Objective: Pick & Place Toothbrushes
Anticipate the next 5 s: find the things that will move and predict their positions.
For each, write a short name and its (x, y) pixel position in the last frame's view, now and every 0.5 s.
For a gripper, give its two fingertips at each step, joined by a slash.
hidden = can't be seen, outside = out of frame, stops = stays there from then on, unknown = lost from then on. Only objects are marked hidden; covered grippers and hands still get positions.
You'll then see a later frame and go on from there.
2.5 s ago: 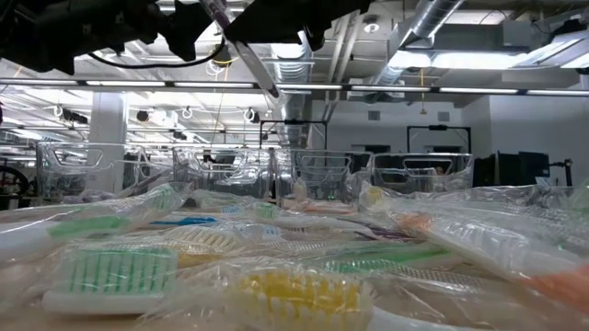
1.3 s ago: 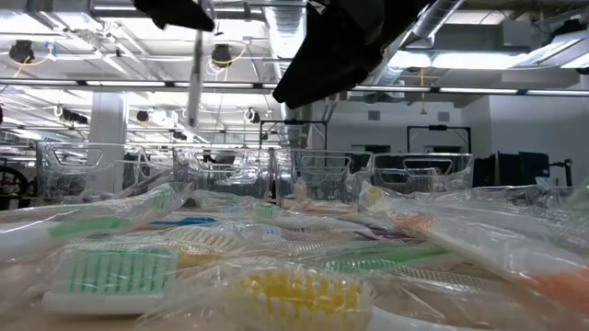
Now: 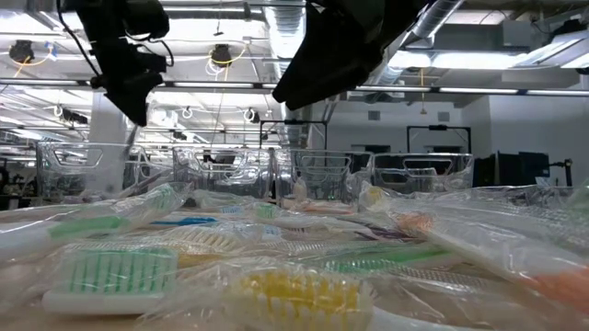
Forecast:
purple and white wrapped toothbrush: (123, 160) (113, 186) (109, 196) stops
orange toothbrush with orange bristles: (515, 259) (515, 259) (515, 259) (515, 259) (515, 259) (515, 259) (515, 259) (515, 259) (515, 259) (515, 259) (491, 228)
orange toothbrush with yellow bristles: (396, 311) (396, 311) (396, 311) (396, 311) (396, 311) (396, 311) (396, 311) (396, 311) (396, 311) (396, 311) (426, 265)
robot's right gripper: (278, 99)/(289, 108) (371, 52)/(360, 111) outside outside outside outside outside outside outside outside outside

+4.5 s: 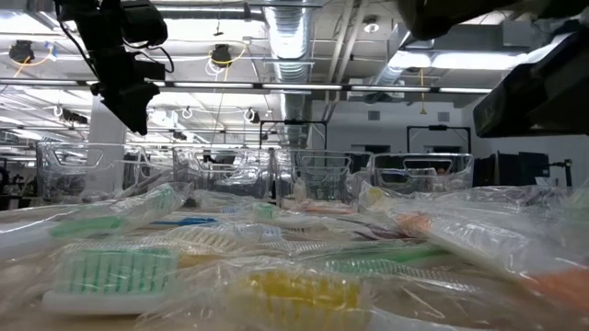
orange toothbrush with orange bristles: (515, 259) (491, 228) (376, 120) (302, 214) (300, 207) stops
orange toothbrush with yellow bristles: (396, 311) (426, 265) (481, 43) (333, 26) (335, 101) (323, 131) (325, 189) (326, 204) stops
robot's right gripper: outside outside outside (332, 35)/(332, 35) (335, 108)/(336, 108) (331, 136)/(334, 136) (321, 134)/(339, 136) (332, 93)/(346, 103) (350, 157)/(362, 157) (371, 196)/(383, 192) (355, 225)/(370, 219)

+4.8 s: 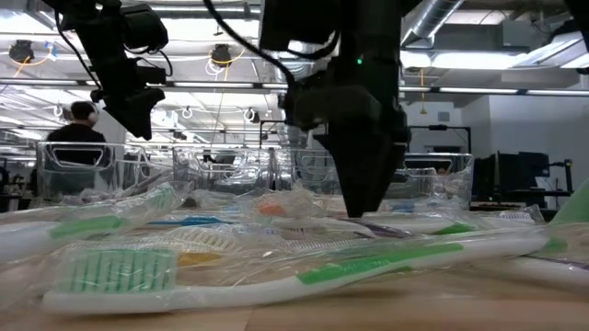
green and white wrapped toothbrush: (431, 221) (431, 221) (433, 221) (447, 220) (464, 177) (438, 95) (375, 43) (307, 10) (245, 6) (229, 11) (226, 12)
robot's left gripper: (138, 136)/(147, 139) (138, 136)/(147, 139) (138, 136)/(147, 139) (138, 136)/(147, 139) (139, 136)/(147, 139) (194, 116)/(198, 105) (216, 28)/(206, 8) outside outside outside outside
robot's right gripper: (355, 215)/(370, 211) (351, 223)/(363, 219) (352, 219)/(353, 219) (355, 219)/(355, 219) (396, 179)/(396, 179) (357, 56)/(357, 56) (313, 0)/(313, 0) outside outside outside outside

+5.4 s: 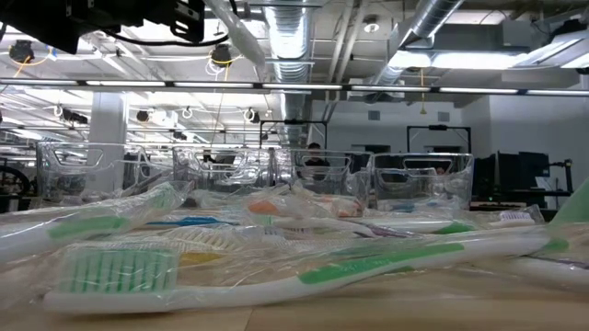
green and white wrapped toothbrush: (224, 13) (228, 35) (229, 65) (227, 110) (224, 154) (224, 176) (224, 193) stops
robot's left gripper: outside outside (227, 10)/(227, 10) (235, 68)/(235, 68) (229, 126)/(231, 130) (229, 96)/(232, 100) (206, 61)/(201, 50) (156, 146)/(140, 140) (109, 185)/(84, 180) (101, 201)/(74, 201) (98, 221)/(71, 222)
robot's right gripper: outside outside outside outside (328, 4)/(347, 1) (327, 5)/(346, 2) (327, 5)/(346, 2) (327, 5)/(346, 2) (325, 9)/(345, 6) (329, 44)/(347, 34) (328, 45)/(346, 35)

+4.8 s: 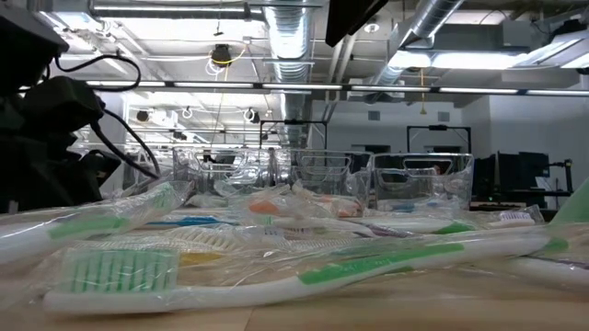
robot's left gripper: (100, 215)/(74, 216) (99, 230)/(77, 229) (90, 232)/(87, 232) (88, 232)/(87, 232) (88, 233)/(86, 233) (87, 233)/(86, 233) (87, 233)/(85, 233) (89, 232)/(87, 232) stops
robot's right gripper: (329, 45)/(347, 35) (328, 45)/(346, 35) (328, 45)/(346, 35) (328, 45)/(346, 35) (329, 48)/(346, 37) (323, 60)/(340, 48) (321, 59)/(339, 47) (321, 60)/(338, 48) (321, 62)/(338, 49) (320, 64)/(337, 52) (315, 63)/(334, 53)

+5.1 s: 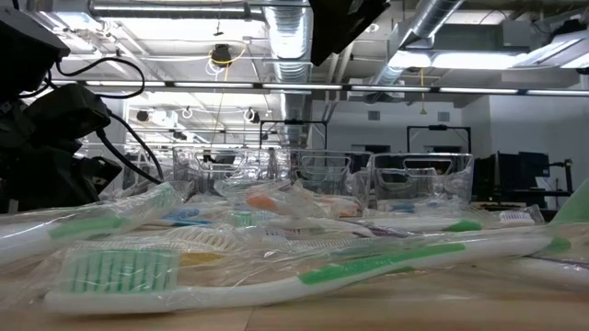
blue and white wrapped toothbrush: (179, 215) (179, 215) (179, 215) (179, 215) (179, 215) (179, 215) (188, 174) (193, 126) (190, 92) (188, 55) (188, 32)
robot's left gripper: (92, 229)/(90, 229) (92, 228)/(90, 228) (92, 228)/(90, 228) (92, 228)/(91, 228) (92, 228)/(91, 228) (92, 228)/(91, 228) (112, 201)/(110, 201) (142, 122)/(140, 121) (142, 105)/(141, 104) (141, 90)/(140, 89) (146, 68)/(145, 68)
robot's right gripper: (315, 63)/(334, 53) (315, 63)/(334, 53) (315, 63)/(334, 53) (315, 64)/(334, 54) (315, 65)/(334, 54) (315, 65)/(334, 54) (316, 66)/(335, 56) (331, 46)/(356, 40) outside (450, 25)/(464, 41) (434, 70)/(445, 80)

